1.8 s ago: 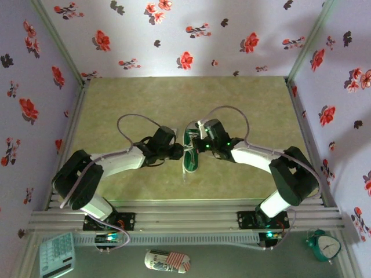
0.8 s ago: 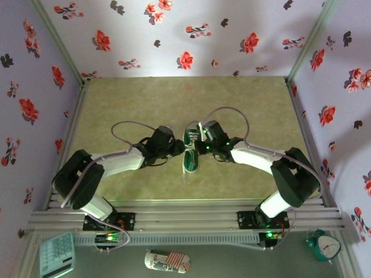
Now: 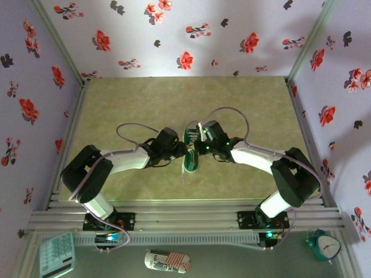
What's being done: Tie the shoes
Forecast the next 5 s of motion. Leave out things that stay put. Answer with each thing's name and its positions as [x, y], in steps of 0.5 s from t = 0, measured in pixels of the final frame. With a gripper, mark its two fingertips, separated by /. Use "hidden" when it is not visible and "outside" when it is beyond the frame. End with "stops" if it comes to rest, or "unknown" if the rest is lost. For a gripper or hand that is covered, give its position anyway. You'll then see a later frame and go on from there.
robot's left gripper: [181, 150]/[186, 149] [182, 150]/[187, 148] [184, 150]/[187, 149] [185, 148]/[185, 148] [183, 149]/[184, 148] [183, 149]/[185, 149] [183, 149]/[183, 149] [184, 148]/[184, 148] [180, 149]/[180, 149] [179, 151]/[179, 151] [174, 149]/[181, 150]

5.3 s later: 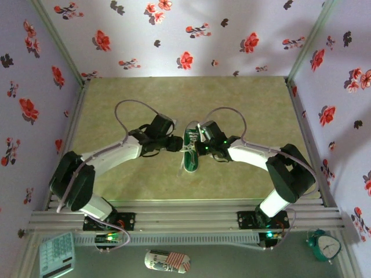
robot's left gripper: [170, 141]/[180, 143] [183, 146]/[184, 146] [185, 147]/[185, 147] [185, 147]/[186, 147] [184, 148]/[186, 148] [184, 148]/[187, 149] [184, 148]/[187, 149] [185, 150]/[185, 150] [184, 146]/[185, 146] [186, 146]/[187, 146] [179, 141]/[179, 141]

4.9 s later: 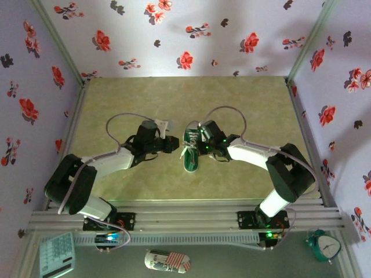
robot's left gripper: [180, 141]/[180, 141] [177, 143]/[177, 143] [176, 143]/[176, 143] [173, 142]/[174, 142] [171, 143]/[171, 143] [172, 143]/[172, 143] [169, 140]/[178, 140] [179, 144]/[185, 149] [177, 141]/[183, 146] [178, 140]/[184, 145] [182, 143]/[182, 143]
robot's right gripper: [200, 146]/[201, 146] [203, 147]/[204, 146] [208, 147]/[209, 147] [213, 146]/[213, 146] [216, 145]/[216, 145] [214, 146]/[214, 146] [209, 147]/[209, 147] stops

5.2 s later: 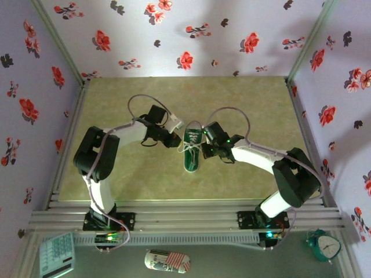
robot's left gripper: [181, 142]/[181, 143] [176, 142]/[176, 142] [168, 138]/[169, 138] [174, 136]/[181, 140] [185, 140]/[192, 146] [189, 147]/[189, 147] [183, 146]/[184, 146] [182, 145]/[182, 146] [181, 144]/[181, 145] [180, 144]/[180, 144] [162, 119]/[178, 128]
robot's right gripper: [208, 148]/[208, 147] [214, 145]/[214, 145] [219, 145]/[219, 145] [213, 146]/[213, 146] [212, 147]/[212, 146] [212, 147]/[212, 146] [217, 146]/[217, 145] [219, 146]/[219, 146] [220, 146]/[220, 146] [219, 147]/[219, 147] [205, 137]/[224, 133]

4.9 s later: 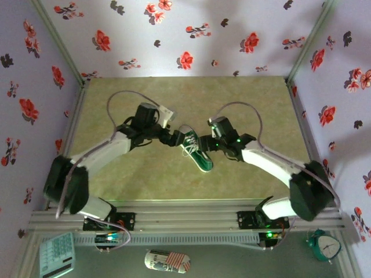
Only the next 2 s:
robot's left gripper: [170, 127]/[184, 136] [108, 132]/[131, 134] [95, 145]/[116, 144] [102, 132]/[122, 131] [102, 130]/[122, 129]
robot's right gripper: [203, 142]/[219, 138] [241, 132]/[263, 135] [255, 133]/[275, 138] [253, 127]/[273, 131] [253, 127]/[272, 131]

